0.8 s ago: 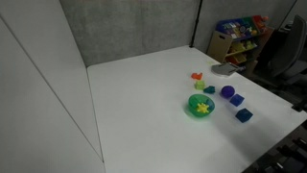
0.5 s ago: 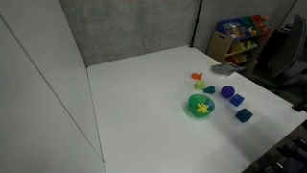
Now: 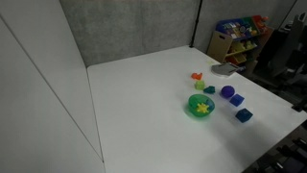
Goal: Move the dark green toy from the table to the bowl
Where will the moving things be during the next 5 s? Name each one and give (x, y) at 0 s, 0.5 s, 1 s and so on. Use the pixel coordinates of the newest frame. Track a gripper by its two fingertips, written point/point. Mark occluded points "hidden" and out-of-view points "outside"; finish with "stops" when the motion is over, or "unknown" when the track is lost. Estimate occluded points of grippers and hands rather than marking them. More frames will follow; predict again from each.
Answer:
gripper: outside/(291, 78) (272, 71)/(257, 76) (242, 69)/(229, 73) (223, 70)/(213, 74) (217, 70)/(207, 74) (218, 76)/(209, 80) (215, 80)/(208, 85) (214, 83)/(207, 89) (213, 85)/(207, 92) (209, 87)/(206, 91) (207, 84)/(205, 86)

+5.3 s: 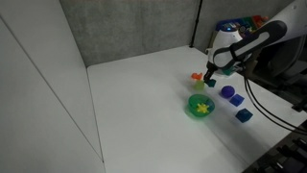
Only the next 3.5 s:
dark teal toy: (211, 83) (212, 87) (210, 91) (207, 94) (204, 97) stops
gripper: (208, 81)/(206, 83) (208, 85)/(207, 87) (205, 92)/(203, 95) (202, 91)/(200, 94) (205, 86)/(199, 94) (215, 79)/(208, 86) (234, 69)/(226, 76) (256, 60)/(246, 66)

